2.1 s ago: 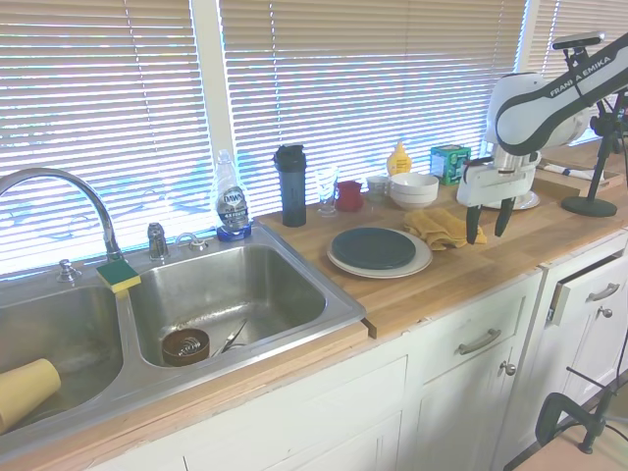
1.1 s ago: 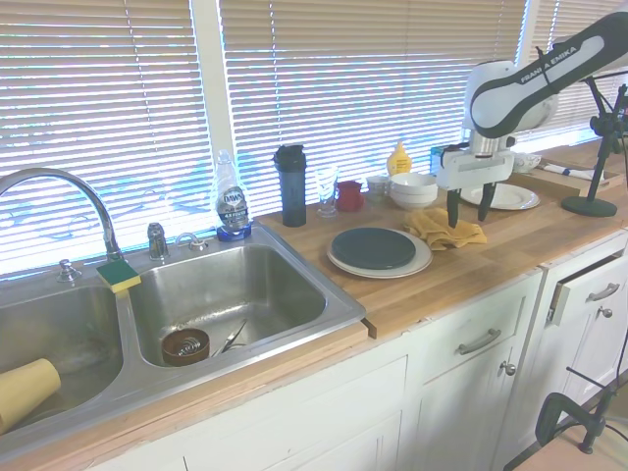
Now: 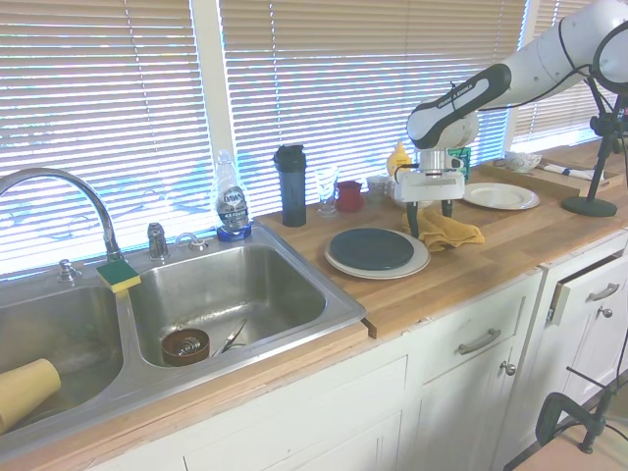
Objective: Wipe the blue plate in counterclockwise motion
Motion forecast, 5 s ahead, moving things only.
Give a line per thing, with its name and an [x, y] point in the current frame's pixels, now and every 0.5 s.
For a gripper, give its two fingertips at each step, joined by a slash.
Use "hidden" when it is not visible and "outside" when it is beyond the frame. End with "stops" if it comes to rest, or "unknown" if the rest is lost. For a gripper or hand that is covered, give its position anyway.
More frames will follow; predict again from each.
yellow cloth: [441, 229] [439, 229] [437, 229] [438, 223] [440, 215] [435, 190] [423, 168] [402, 177] [388, 208] [386, 233] [384, 243]
gripper: [443, 236]/[418, 238] [442, 236]/[417, 238] [439, 236]/[422, 238] [438, 235]/[429, 236] [444, 220]/[442, 220] [442, 185]/[440, 185] [429, 162]/[426, 163] [405, 170]/[402, 171] [390, 205]/[387, 206] [389, 235]/[387, 236] [384, 247]/[382, 249]

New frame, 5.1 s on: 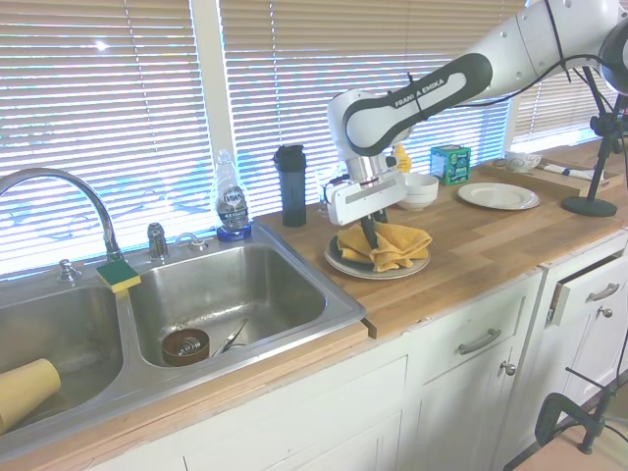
yellow cloth: [384, 244] [385, 244] [376, 242] [366, 240] [390, 244] [399, 245] [387, 245] [373, 246] [377, 251] [395, 250] [393, 242]
gripper: [383, 249]/[381, 250] [387, 250]/[385, 251] [375, 248]/[372, 249] [363, 244]/[360, 245] [391, 248]/[389, 249] [405, 252]/[403, 253] [387, 252]/[385, 253] [370, 253]/[367, 254] [378, 256]/[375, 258] [400, 257]/[397, 258] [395, 251]/[393, 252]

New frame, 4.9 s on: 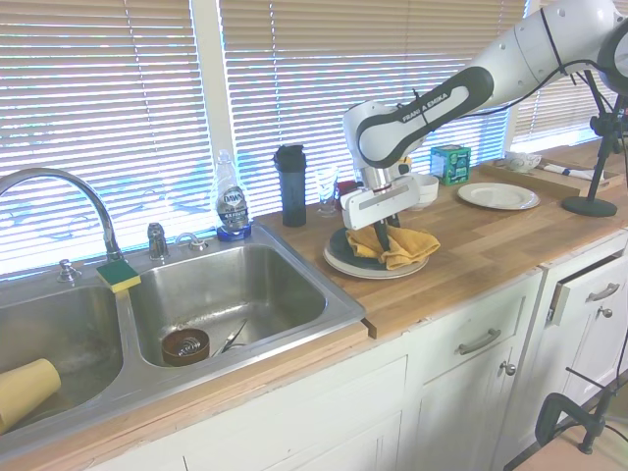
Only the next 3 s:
yellow cloth: [391, 245] [400, 230] [431, 214] [446, 219] [441, 228] stops
gripper: [395, 252]/[393, 253] [407, 232]/[404, 233] [437, 212]/[435, 212] [451, 221]/[448, 221] [440, 233]/[438, 233] [435, 237]/[432, 238] [434, 237]/[432, 238]

